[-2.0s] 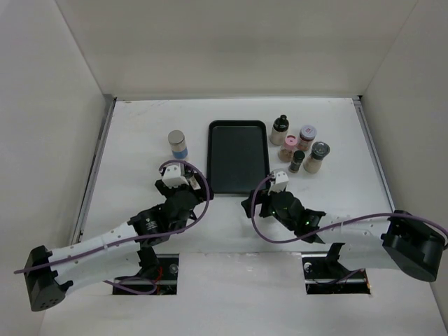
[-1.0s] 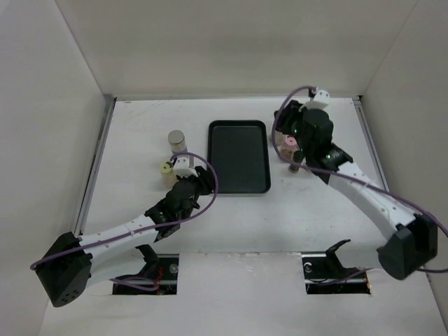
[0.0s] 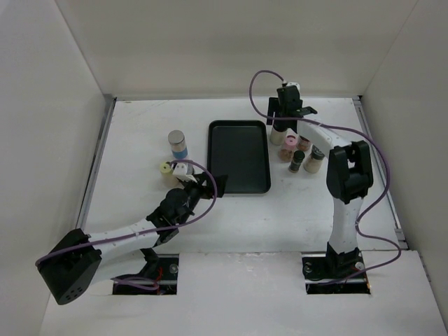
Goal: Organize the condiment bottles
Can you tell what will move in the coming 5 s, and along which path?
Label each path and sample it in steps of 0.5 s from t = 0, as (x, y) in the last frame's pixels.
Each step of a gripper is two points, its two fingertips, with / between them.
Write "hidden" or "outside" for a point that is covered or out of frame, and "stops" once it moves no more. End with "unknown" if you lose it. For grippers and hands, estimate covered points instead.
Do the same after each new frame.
white bottle with black cap: (279, 130) (280, 122) (222, 116) (225, 127) stops
brown bottle with black cap: hidden hidden (190, 177) (190, 177) (190, 177) (190, 177) (190, 177) (192, 173) (220, 145) (252, 125) (254, 128)
robot's left gripper: (207, 173)/(226, 174) (205, 173)/(225, 175) (167, 164)/(185, 160) (164, 168)/(182, 162) (159, 169)/(177, 161) (142, 180)/(157, 165) (145, 179)/(159, 165) (146, 178)/(160, 163) (155, 174)/(170, 162) (174, 171)/(191, 164) (174, 170)/(191, 163)
robot's right gripper: (271, 121)/(288, 122) (274, 112)/(289, 114) (217, 105)/(232, 104) (217, 118)/(233, 116) (219, 122)/(235, 119) (184, 183)/(198, 167) (180, 181)/(193, 168) (185, 178)/(197, 167) (230, 131)/(244, 128) (246, 121)/(261, 120) (246, 124)/(265, 122)

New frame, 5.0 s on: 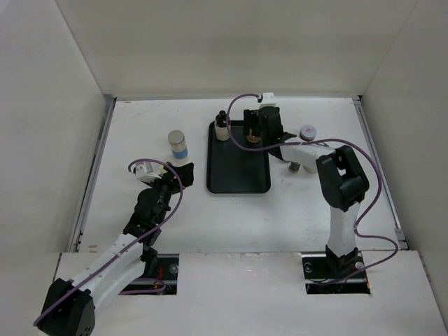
white grinder jar with dark lid: (316, 158) hidden (316, 158) (316, 158) (290, 137) (230, 139) (236, 134) (240, 131) stops
small dark spice bottle: (296, 162) (296, 162) (296, 162) (296, 162) (296, 162) hidden (296, 162) hidden (296, 162) (296, 162) (282, 149)
robot's right gripper: (246, 124)/(265, 122) (283, 114)/(307, 119) (309, 137)/(332, 146) (316, 147)/(332, 154) (290, 119)/(309, 124) (222, 130)/(238, 127) (230, 125)/(248, 122) (229, 122)/(251, 118) (291, 145)/(312, 149) (291, 154)/(301, 156) (279, 142)/(290, 143)

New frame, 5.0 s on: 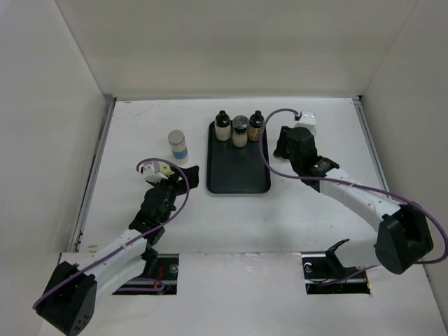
small dark spice bottle: (281, 149) (256, 142) stops
tall shaker with blue label: (178, 146) (178, 146) (178, 146) (178, 146) (178, 146) hidden (219, 136) hidden (222, 138) stops
robot's left gripper: (178, 172)/(197, 166) (176, 172)/(196, 166) (178, 165)/(196, 158) (167, 139)/(190, 131) (165, 143)/(186, 137) (172, 135)/(187, 132) (209, 125)/(225, 125) (213, 130)/(234, 130) (175, 139)/(201, 134) (158, 170)/(178, 164) (176, 152)/(188, 150)
robot's right gripper: (279, 141)/(290, 143) (252, 138)/(262, 138) (252, 138)/(272, 138) (251, 157)/(256, 157) (245, 169)/(262, 164) (245, 169)/(263, 165) (254, 164)/(271, 163) (254, 164)/(271, 163) (254, 164)/(271, 164) (251, 167)/(269, 167) (251, 168)/(269, 167)

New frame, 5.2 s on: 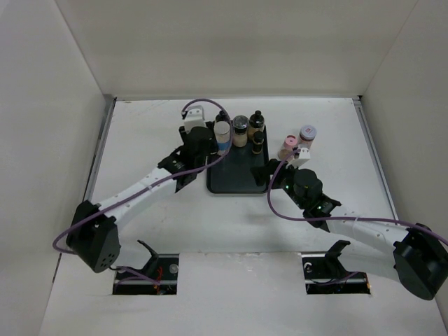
pink-capped bottle: (288, 148) (288, 148) (288, 148) (288, 148) (288, 148) (270, 153) (249, 155) (239, 155) stops
robot's left gripper: (199, 138)/(211, 137) (216, 153)/(229, 154) (201, 155)/(226, 154) (174, 172)/(198, 166) stops
robot's right gripper: (251, 168)/(269, 167) (255, 166)/(268, 165) (268, 156)/(285, 159) (282, 141)/(304, 147) (286, 139)/(297, 142) (277, 138)/(290, 140) (238, 147)/(251, 146) (232, 145)/(249, 144) (286, 120)/(309, 127) (298, 128)/(318, 135) (301, 134)/(316, 139)

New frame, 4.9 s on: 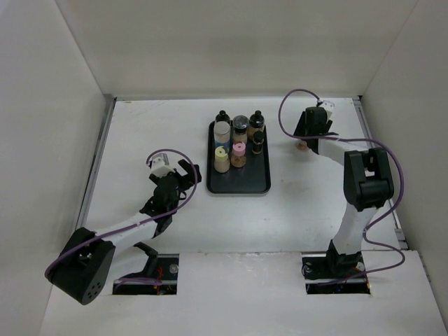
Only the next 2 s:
short jar with pale lid: (306, 138) (276, 154) (257, 167) stops
robot's left gripper: (176, 173)/(197, 165) (177, 173)/(197, 165) (171, 176)/(190, 166) (170, 178)/(190, 167) (163, 174)/(183, 162)
robot's right gripper: (301, 131)/(315, 136) (279, 140)/(295, 143) (249, 162)/(265, 161) (260, 144)/(283, 146) (299, 164)/(316, 177)

